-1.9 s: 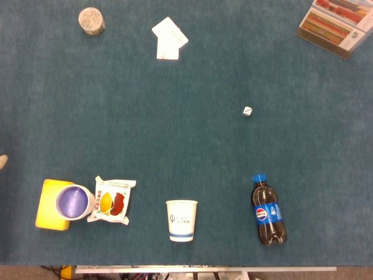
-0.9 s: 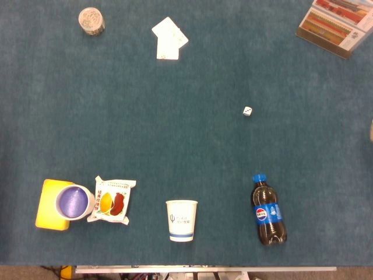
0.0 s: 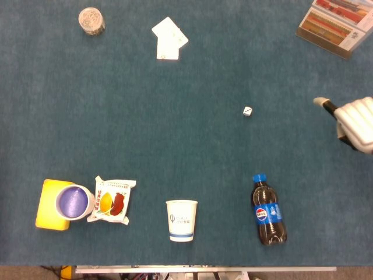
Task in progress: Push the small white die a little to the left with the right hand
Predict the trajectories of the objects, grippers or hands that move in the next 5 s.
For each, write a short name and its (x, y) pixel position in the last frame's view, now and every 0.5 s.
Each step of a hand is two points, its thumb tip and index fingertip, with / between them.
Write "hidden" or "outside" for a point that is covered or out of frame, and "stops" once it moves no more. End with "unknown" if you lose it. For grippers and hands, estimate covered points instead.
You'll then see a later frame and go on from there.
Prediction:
small white die: (248, 111) (248, 111) (248, 111) (248, 111) (248, 111) (248, 111) (248, 111) (248, 111) (248, 111) (245, 112) (237, 112)
right robot hand: (340, 121)/(314, 101) (311, 119)/(291, 109) (284, 119)/(268, 116) (275, 119)/(260, 117) (274, 118)/(259, 116) (275, 118)/(260, 115) (277, 117)/(262, 114) (274, 117)/(259, 114) (271, 116)/(256, 114) (267, 115)/(251, 112) (258, 114)/(242, 112)
left robot hand: outside outside outside outside outside outside (12, 163)/(8, 124) (18, 165)/(17, 126) (20, 167)/(20, 128) (18, 169)/(17, 130) (16, 170)/(15, 132)

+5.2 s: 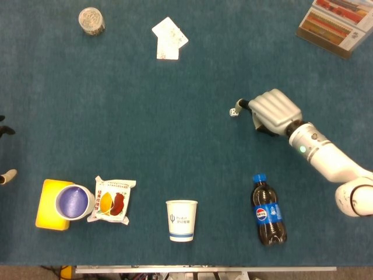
small white die: (234, 113) (233, 113) (233, 113) (233, 113) (233, 112) (234, 110) (234, 107) (233, 104) stops
right robot hand: (255, 114)/(238, 111) (251, 114)/(234, 111) (247, 120)/(234, 122) (246, 121)/(233, 122) (248, 120)/(234, 119) (249, 118)/(234, 116) (250, 114)/(234, 111) (251, 110)/(235, 106) (255, 102)/(235, 93) (313, 96)/(287, 79) (372, 103)/(358, 82)
left robot hand: (16, 171)/(15, 132) (16, 172)/(14, 134) (17, 173)/(15, 135) (17, 174)/(15, 136) (17, 175)/(15, 138) (16, 176)/(15, 139) (16, 177)/(15, 140) (16, 178)/(14, 141) (16, 176)/(14, 139) (26, 165)/(26, 127) (35, 153)/(37, 114)

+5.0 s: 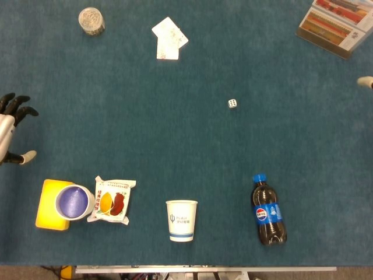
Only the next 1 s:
left robot hand: (36, 153)/(38, 114) (27, 154)/(26, 114) (8, 155)/(3, 113)

